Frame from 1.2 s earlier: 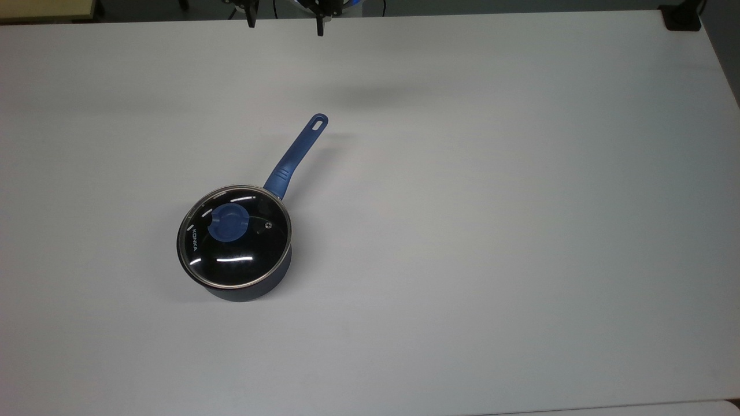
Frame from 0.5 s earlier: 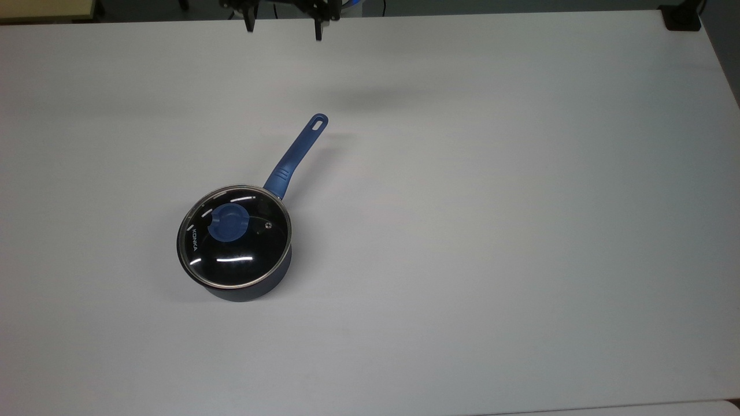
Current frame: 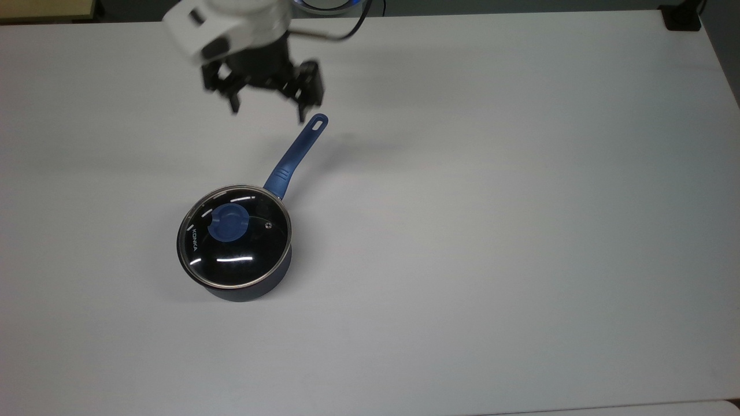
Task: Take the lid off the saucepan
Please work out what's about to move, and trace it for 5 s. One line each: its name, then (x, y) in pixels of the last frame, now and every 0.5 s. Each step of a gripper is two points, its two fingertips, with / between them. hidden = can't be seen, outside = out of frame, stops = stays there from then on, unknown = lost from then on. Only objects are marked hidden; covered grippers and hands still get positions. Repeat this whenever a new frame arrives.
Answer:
glass lid with blue knob: (234, 236) (234, 236) (234, 236) (233, 237) (231, 238) (225, 231) (182, 179) (163, 146) (201, 152) (243, 147) (272, 149)
gripper: (238, 110)/(298, 119) (206, 173)/(266, 183) (194, 209)/(249, 219) (201, 220)/(249, 229) (210, 228)/(246, 234) (202, 222)/(239, 229) (164, 177)/(201, 179) (137, 136)/(173, 133) (176, 146)/(209, 142) (224, 142)/(255, 136) (260, 144)/(291, 140)

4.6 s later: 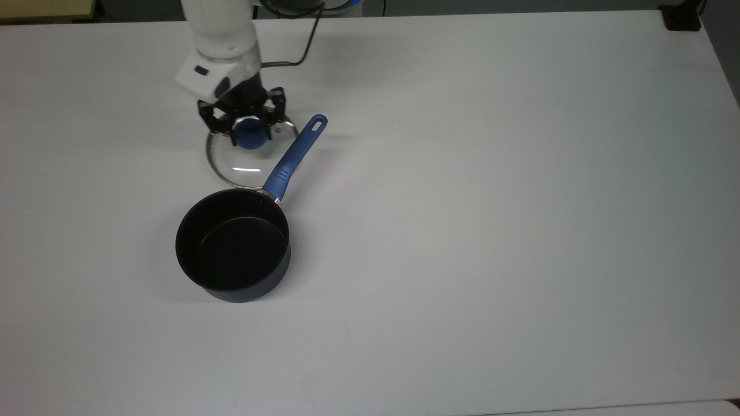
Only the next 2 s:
glass lid with blue knob: (254, 148) (277, 149) stops
gripper: (235, 142)/(266, 137) (258, 143)/(293, 139) (246, 124)/(296, 118) (254, 83)/(311, 87) (253, 32)/(316, 41)

